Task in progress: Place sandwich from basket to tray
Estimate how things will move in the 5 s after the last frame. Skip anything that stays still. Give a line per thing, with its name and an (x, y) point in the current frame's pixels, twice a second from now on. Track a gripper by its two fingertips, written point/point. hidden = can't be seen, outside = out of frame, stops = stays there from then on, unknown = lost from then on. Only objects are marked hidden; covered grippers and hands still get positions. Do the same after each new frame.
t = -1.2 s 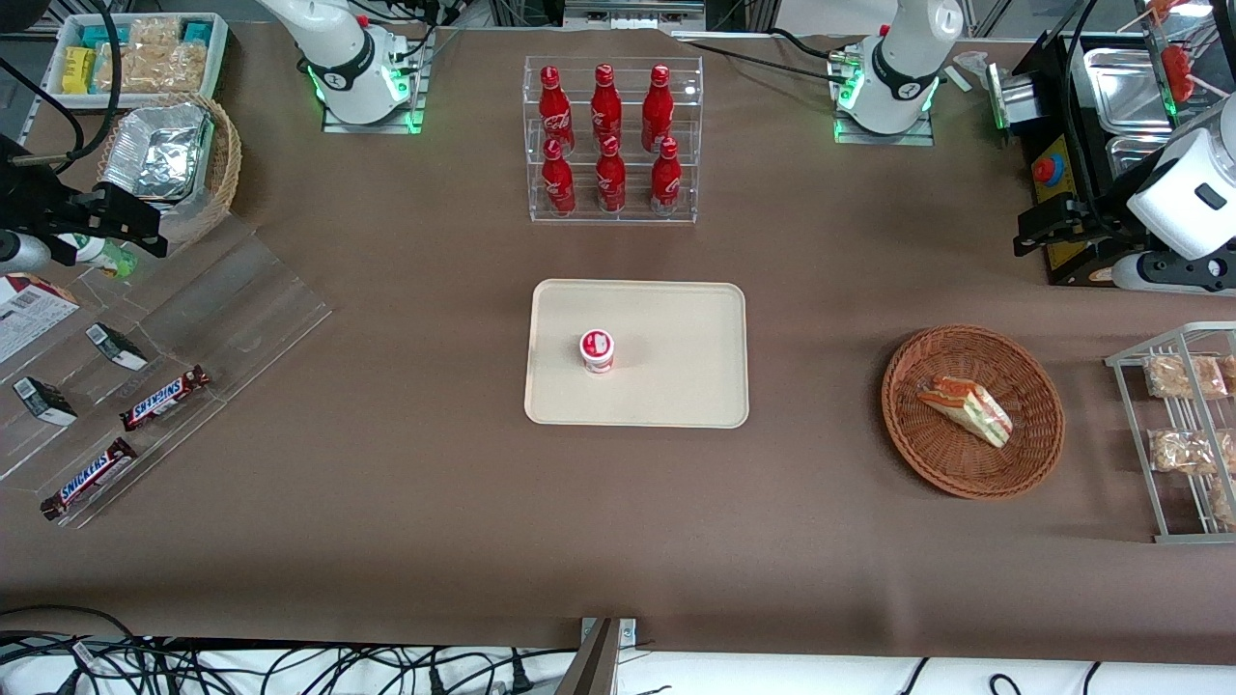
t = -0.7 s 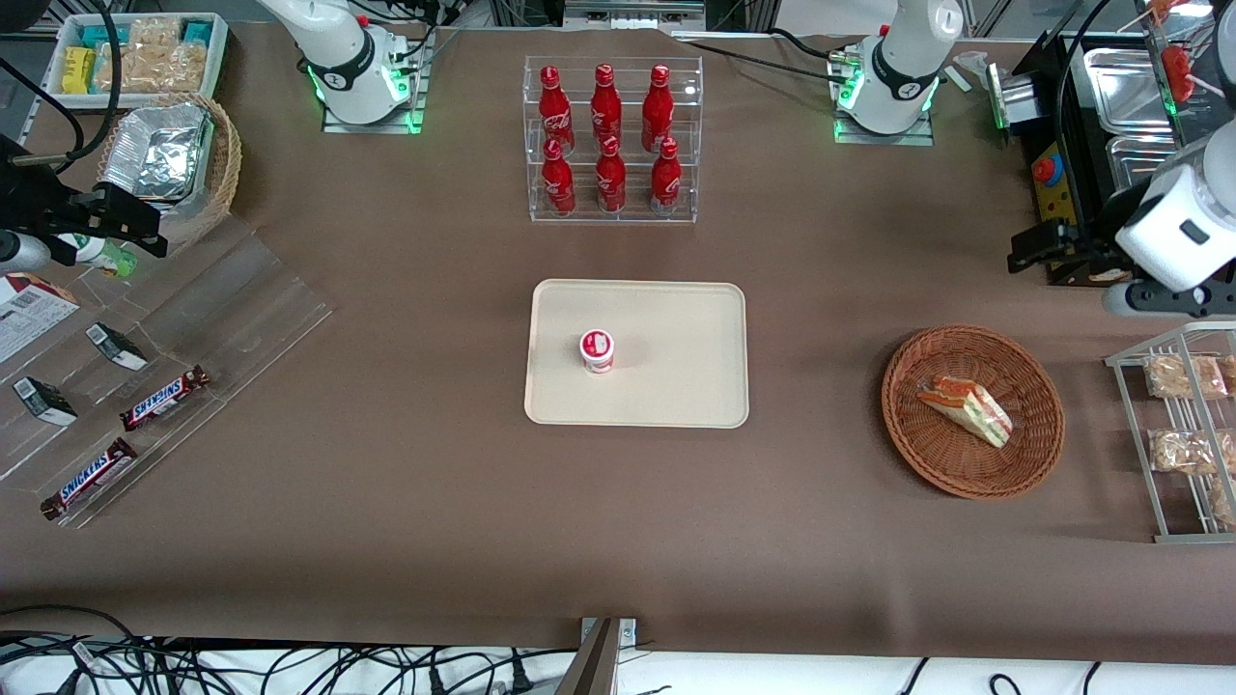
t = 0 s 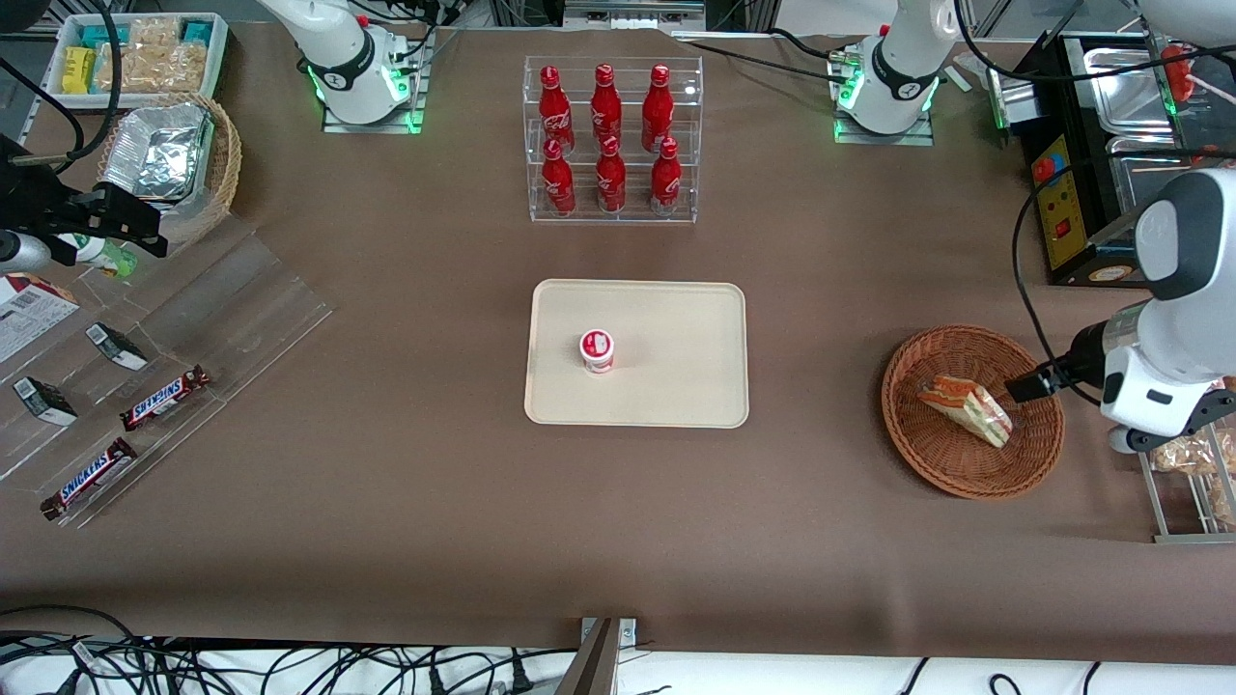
wrapped triangular sandwich: (968, 409) (968, 409) (968, 409) (968, 409) (969, 412) (981, 411) (1003, 403) (946, 386) (852, 356) (782, 341) (745, 343)
gripper: (1012, 386)/(1070, 359) (987, 418)/(1029, 379) (971, 420)/(1004, 379) (955, 420)/(985, 379) (957, 408)/(970, 389) (972, 410)/(980, 399) (998, 388)/(1008, 381) (939, 363)/(951, 359) (836, 325)/(850, 324) (770, 295)/(784, 296) (724, 308)/(736, 309)

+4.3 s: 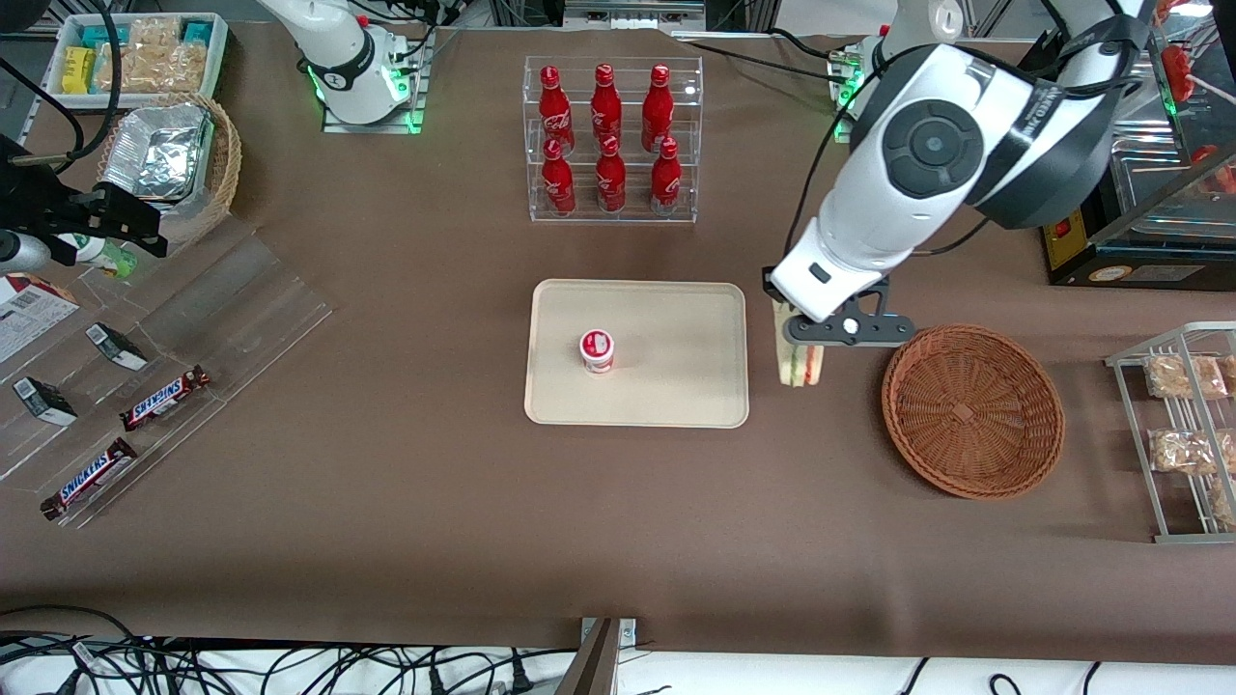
wrapped triangular sandwich: (798, 340) (761, 342) (725, 344) (693, 345) stops
gripper: (791, 303)/(804, 303) (751, 299)/(763, 300) (702, 316)/(713, 316) (686, 327)/(697, 327) (682, 321)/(692, 321) (678, 321)/(698, 321) (664, 332)/(717, 330) (719, 366)/(778, 351) (820, 377)/(883, 355) (893, 366)/(960, 350) (988, 286)/(1065, 281)

